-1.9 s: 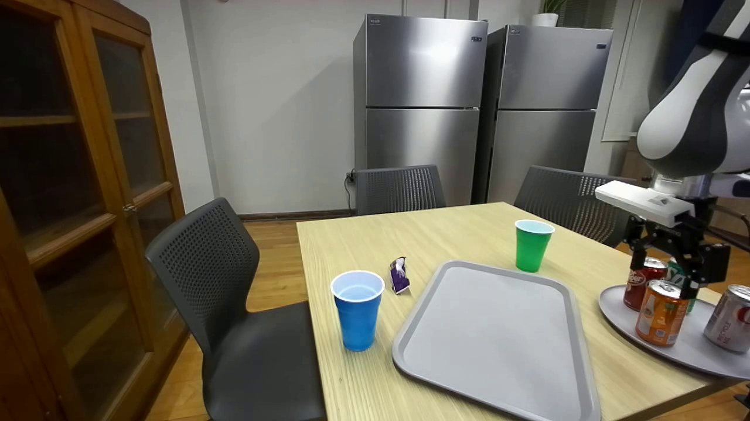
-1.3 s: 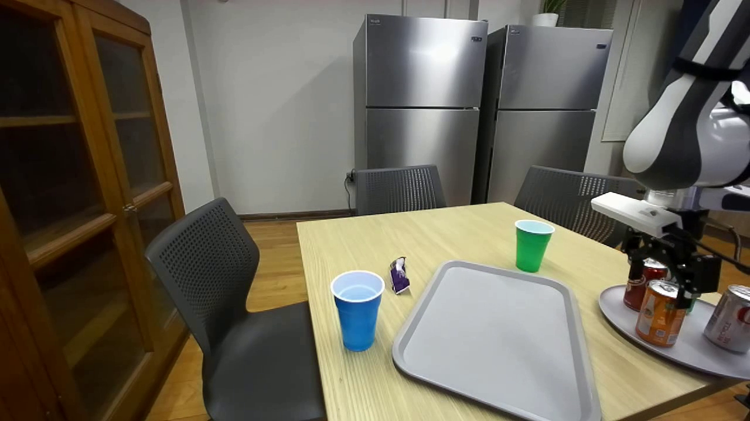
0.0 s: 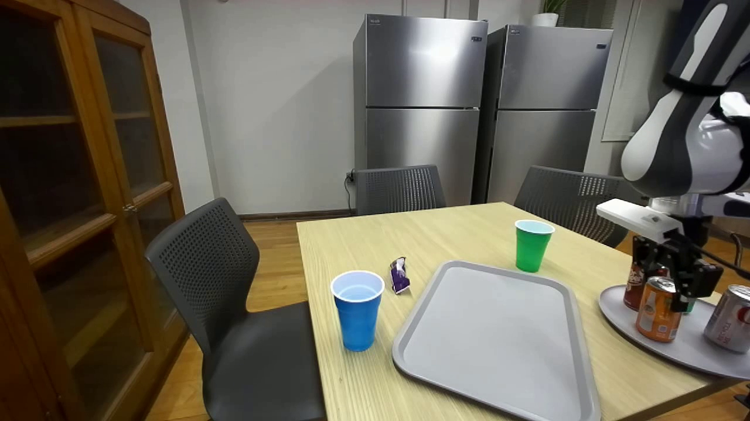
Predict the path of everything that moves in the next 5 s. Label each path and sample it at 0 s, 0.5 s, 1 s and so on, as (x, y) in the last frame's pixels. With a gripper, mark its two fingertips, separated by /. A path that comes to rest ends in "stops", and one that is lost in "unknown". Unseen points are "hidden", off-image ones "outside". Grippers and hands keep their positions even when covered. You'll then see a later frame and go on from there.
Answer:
orange soda can: (660, 310) (643, 294) (607, 283) (561, 287) (527, 301) (500, 316) (482, 324) (462, 331) (451, 334) stops
gripper: (679, 310)/(649, 292) (663, 297)/(633, 280) (627, 284)/(596, 268) (580, 286)/(547, 271) (548, 301)/(512, 287) (520, 313)/(481, 303) (505, 321)/(466, 312) (481, 325)/(444, 316) (469, 328)/(432, 320) (474, 302)/(423, 289) (510, 264)/(460, 252)

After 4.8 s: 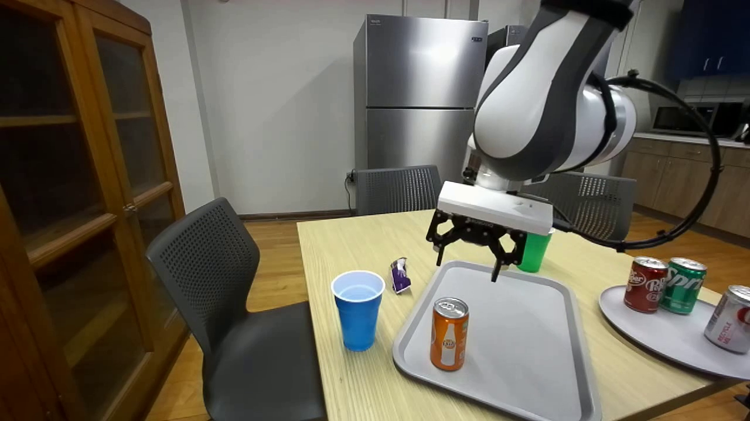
gripper: (490, 278)/(440, 265) (542, 247)/(492, 236) (585, 228)/(537, 218) (634, 225)/(585, 216) (670, 238)/(617, 229) (696, 254)/(640, 247) (698, 257)/(640, 250) (685, 262)/(628, 252) (680, 269)/(624, 259) (678, 275)/(623, 265) (665, 278)/(629, 271)

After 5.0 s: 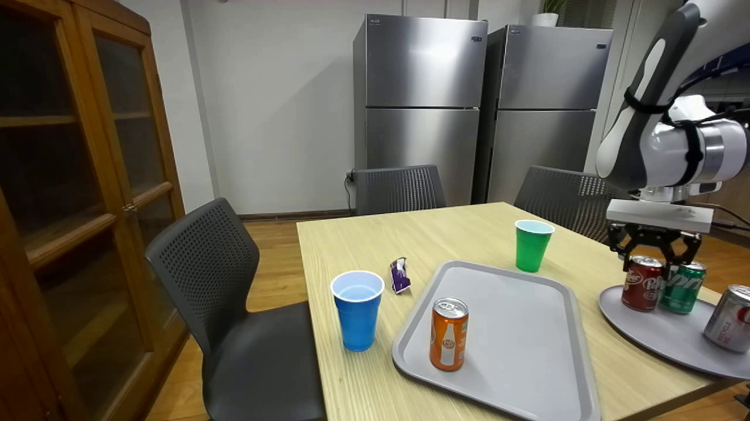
dark red Dr Pepper can: (643, 284) (628, 274) (609, 265) (571, 265) (531, 269) (503, 274) (477, 280) (467, 284) (461, 291) stops
gripper: (665, 278)/(629, 271) (658, 272)/(623, 266) (631, 260)/(597, 254) (591, 258)/(558, 254) (548, 261)/(516, 258) (513, 267)/(482, 264) (494, 272)/(462, 270) (484, 275)/(453, 273) (477, 280)/(447, 278) (480, 274)/(435, 270) (487, 255)/(443, 249)

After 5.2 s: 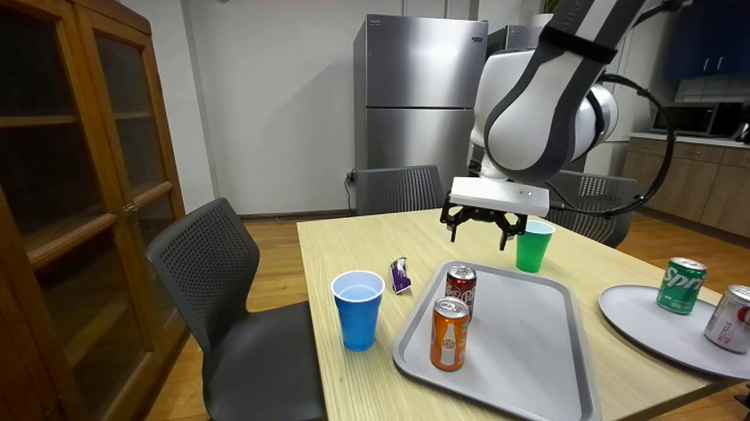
gripper: (498, 247)/(453, 241) (536, 232)/(490, 225) (576, 221)/(528, 212) (613, 219)/(562, 209) (653, 220)/(599, 212) (691, 228)/(634, 220) (710, 238)/(652, 230) (720, 250)/(661, 241) (727, 264)/(667, 255) (730, 273)/(670, 265) (722, 279)/(671, 272)

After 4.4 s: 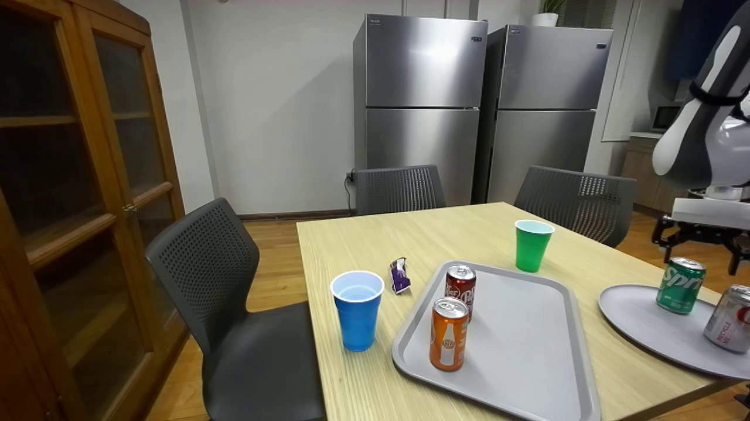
green Sprite can: (681, 285) (686, 287) (686, 285) (676, 274) (649, 259) (601, 249) (553, 244) (518, 243) (502, 249) (498, 254) (497, 259)
gripper: (730, 272)/(670, 263) (726, 278)/(669, 270) (715, 279)/(675, 274) (706, 271)/(668, 266) (675, 252)/(639, 246) (623, 241)/(591, 237) (573, 236)/(543, 233) (534, 234)/(506, 232) (519, 242)/(491, 240) (514, 245)/(488, 245) (513, 250)/(487, 249)

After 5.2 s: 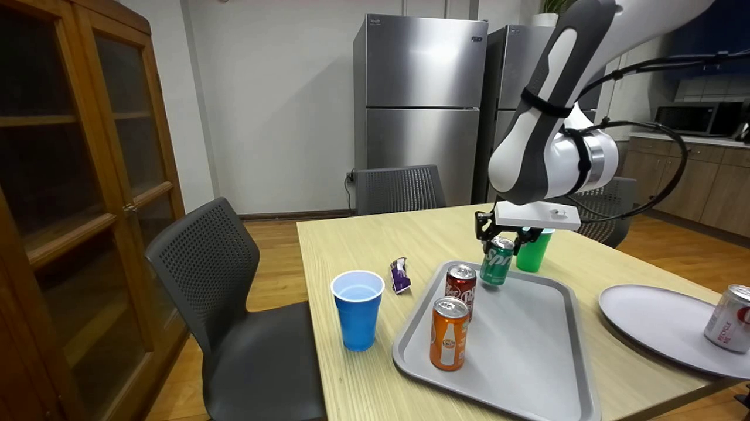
gripper: (512, 252)/(487, 252) (516, 251)/(482, 251) (520, 229)/(482, 227) (555, 215)/(514, 212) (612, 211)/(565, 207) (662, 217)/(609, 214) (697, 231)/(638, 226) (729, 244)/(664, 239) outside/(693, 253) outside/(711, 262) outside/(719, 269)

